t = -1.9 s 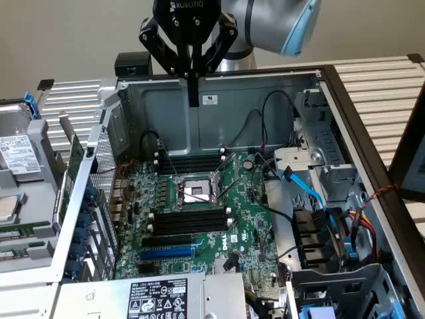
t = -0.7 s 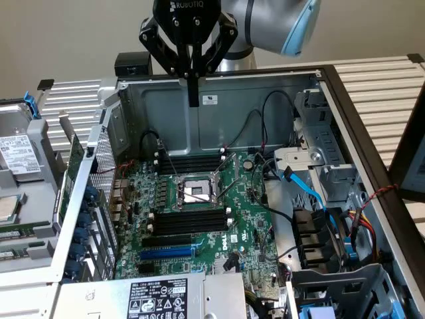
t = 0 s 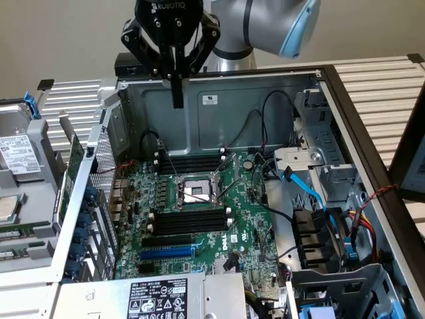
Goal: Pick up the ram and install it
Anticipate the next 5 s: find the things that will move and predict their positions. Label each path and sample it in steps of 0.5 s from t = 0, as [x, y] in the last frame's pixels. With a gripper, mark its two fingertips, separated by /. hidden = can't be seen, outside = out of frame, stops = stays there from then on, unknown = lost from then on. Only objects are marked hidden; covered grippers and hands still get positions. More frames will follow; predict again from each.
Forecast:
black two-finger gripper: [176, 108]/[181, 108] [160, 109]/[166, 109] [145, 110]/[150, 110] [129, 112]/[135, 111] [113, 113]/[118, 113] [97, 114]/[102, 114] [81, 115]/[86, 115] [65, 117]/[70, 116] [49, 118]/[54, 118] [33, 121]/[38, 120] outside

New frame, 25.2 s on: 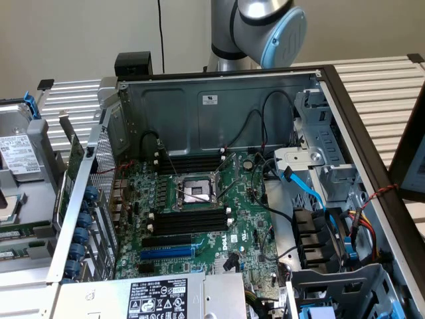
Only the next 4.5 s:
black two-finger gripper: [0, 224]/[3, 207] [0, 230]/[5, 212] [1, 235]/[7, 217] [3, 239]/[9, 221] [5, 243]/[11, 225] [7, 245]/[12, 227] [8, 248]/[13, 230] [9, 250]/[14, 232] [11, 253]/[15, 235] [12, 255]/[16, 237]

